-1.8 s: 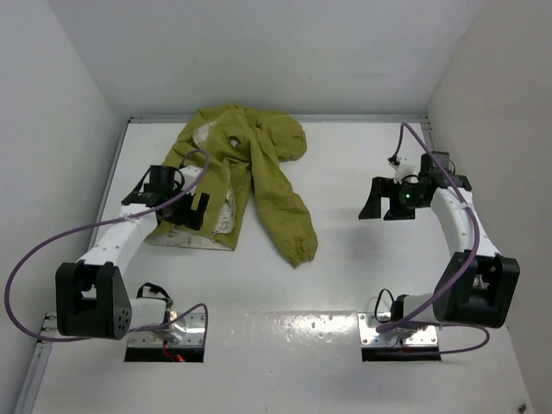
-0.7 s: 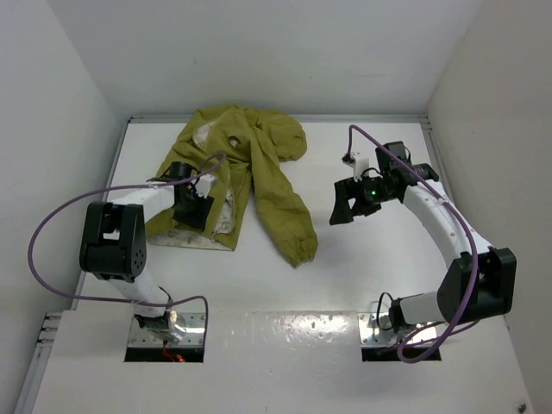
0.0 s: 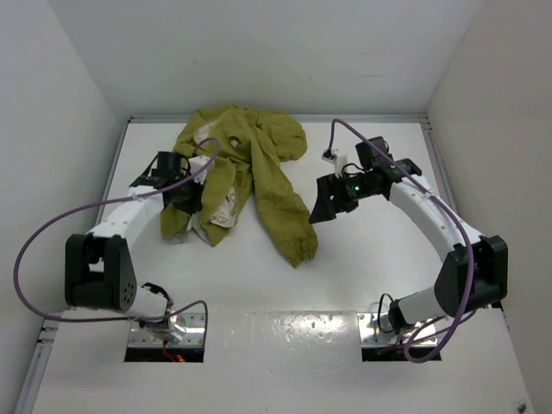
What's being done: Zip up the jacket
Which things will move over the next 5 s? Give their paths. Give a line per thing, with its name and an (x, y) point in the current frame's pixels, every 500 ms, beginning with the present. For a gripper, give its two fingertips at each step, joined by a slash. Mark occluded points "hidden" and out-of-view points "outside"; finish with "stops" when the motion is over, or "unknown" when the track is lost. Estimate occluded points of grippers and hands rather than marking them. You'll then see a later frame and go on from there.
olive green jacket: (242, 177) (246, 179) (249, 181) (250, 181) (248, 185) (244, 188) stops
robot's left gripper: (201, 208)/(201, 208) (211, 214)/(211, 214) (216, 217)/(216, 217) (216, 215)/(216, 215) (215, 215)/(217, 217) (204, 203)/(217, 213) (205, 215)/(213, 222) (211, 221)/(214, 228) (209, 210)/(213, 215) (211, 212)/(216, 218) (214, 214)/(218, 219)
robot's right gripper: (310, 221)/(326, 214) (270, 198)/(282, 198) (239, 208)/(248, 212) (228, 214)/(236, 219) (221, 204)/(221, 205) (220, 203)/(220, 203) (219, 201)/(219, 202) (215, 206)/(215, 206) stops

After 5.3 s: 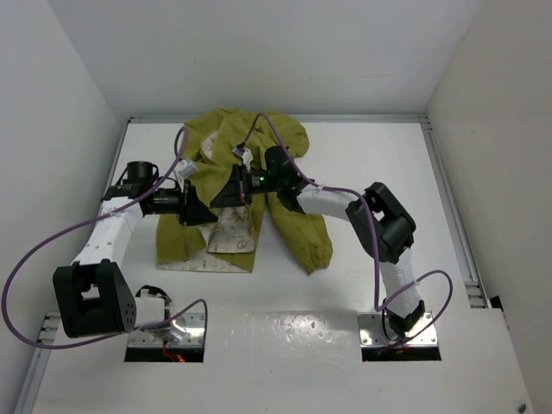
olive green jacket: (242, 189) (242, 189) (242, 189) (242, 189) (242, 189) (251, 185) (263, 184) (257, 193) stops
robot's left gripper: (216, 215)/(218, 218) (217, 217)/(217, 217) (210, 215)/(210, 215) (206, 214)/(206, 214) (203, 213)/(203, 213) (202, 211)/(202, 211) (204, 204)/(204, 204) (203, 203)/(203, 203) (205, 204)/(205, 204) stops
robot's right gripper: (211, 204)/(211, 204) (211, 204)/(211, 204) (253, 198)/(258, 202) (253, 248)/(266, 246) (255, 242)/(257, 242) (307, 198)/(307, 198) (323, 200)/(323, 200) (316, 253)/(318, 249) (308, 254)/(318, 244) (309, 260)/(323, 247) (303, 266)/(314, 252)

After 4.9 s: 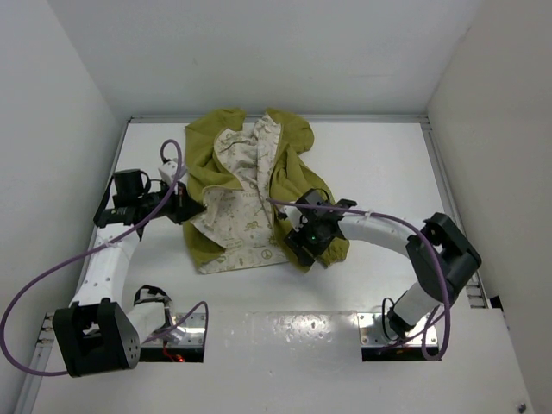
robot's left gripper: (204, 207)/(204, 207) (203, 209)/(203, 209) (203, 210)/(203, 210) (203, 212)/(203, 212) (203, 212)/(203, 212) (205, 213)/(205, 213) (204, 212)/(204, 212) (204, 213)/(204, 213) (207, 215)/(207, 215) (221, 215)/(221, 215) (232, 220)/(232, 220)
robot's right gripper: (303, 263)/(315, 249) (303, 267)/(313, 255) (300, 261)/(300, 260) (320, 217)/(320, 217) (330, 253)/(339, 250) (312, 261)/(331, 246) (315, 271)/(328, 257) (319, 270)/(323, 265) (310, 261)/(310, 261) (274, 207)/(275, 207) (247, 194)/(248, 194)

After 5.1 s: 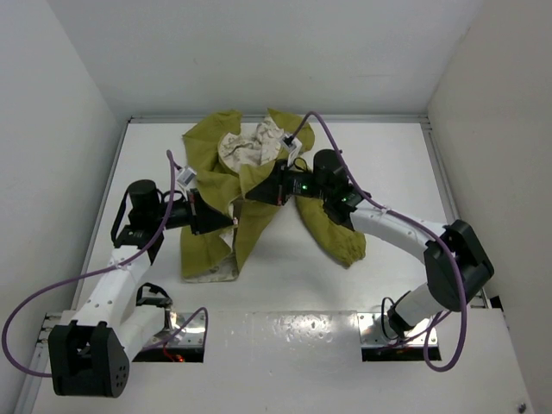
olive green jacket: (257, 190) (259, 191) (260, 192) (263, 191) (269, 189) (278, 190) stops
robot's left gripper: (233, 221)/(233, 221) (235, 220)/(235, 220) (234, 216)/(234, 216) (229, 204)/(229, 204) (243, 169)/(243, 169) (268, 171)/(268, 171) (269, 172)/(269, 172) (264, 167)/(264, 167) (262, 165)/(262, 165) (262, 166)/(262, 166) (256, 162)/(256, 162)
robot's right gripper: (246, 194)/(246, 194) (238, 202)/(238, 202) (236, 205)/(236, 205) (254, 163)/(254, 162) (276, 160)/(276, 160) (286, 146)/(286, 146) (273, 159)/(274, 160) (273, 161)/(273, 161) (271, 157)/(272, 157) stops

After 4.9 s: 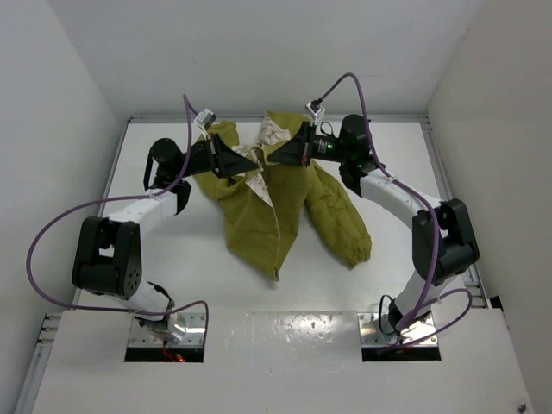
robot's left gripper: (257, 164)/(257, 164) (256, 163)/(256, 163) (256, 164)/(256, 164) (256, 164)/(256, 164) (256, 165)/(256, 165) (255, 165)/(255, 165) (254, 165)/(254, 165) (254, 168)/(254, 168) (253, 172)/(253, 172) (242, 153)/(246, 153) (247, 190)/(252, 192)
robot's right gripper: (268, 156)/(268, 156) (265, 157)/(265, 157) (264, 154)/(264, 155) (263, 155)/(263, 155) (262, 155)/(262, 156) (262, 161)/(262, 161) (261, 165)/(261, 165) (262, 171)/(262, 171) (263, 179)/(263, 179) (268, 193)/(268, 193) (271, 199)/(271, 199)

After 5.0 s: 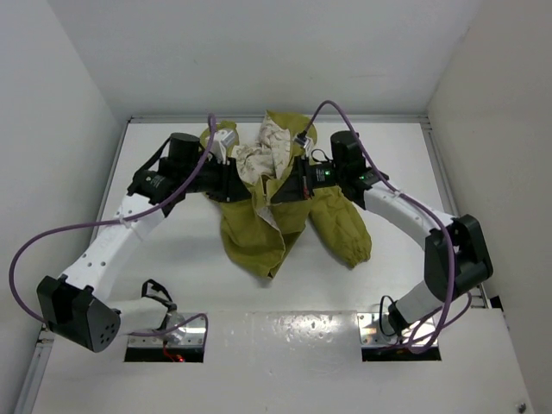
robot's left gripper: (246, 192)/(251, 194) (254, 202)/(264, 204) (260, 205)/(271, 206) (265, 205)/(271, 205) (267, 205)/(268, 205) (266, 205)/(267, 205) (266, 202)/(267, 202) (263, 188)/(263, 188) (260, 177)/(260, 177) (254, 170)/(254, 170) (248, 141)/(248, 141)
robot's right gripper: (271, 200)/(271, 200) (277, 213)/(277, 213) (273, 207)/(273, 207) (271, 206)/(271, 206) (271, 207)/(271, 207) (270, 210)/(270, 210) (270, 221)/(270, 221) (275, 234)/(275, 234) (288, 261)/(288, 260) (297, 277)/(297, 276) (303, 281)/(303, 280)

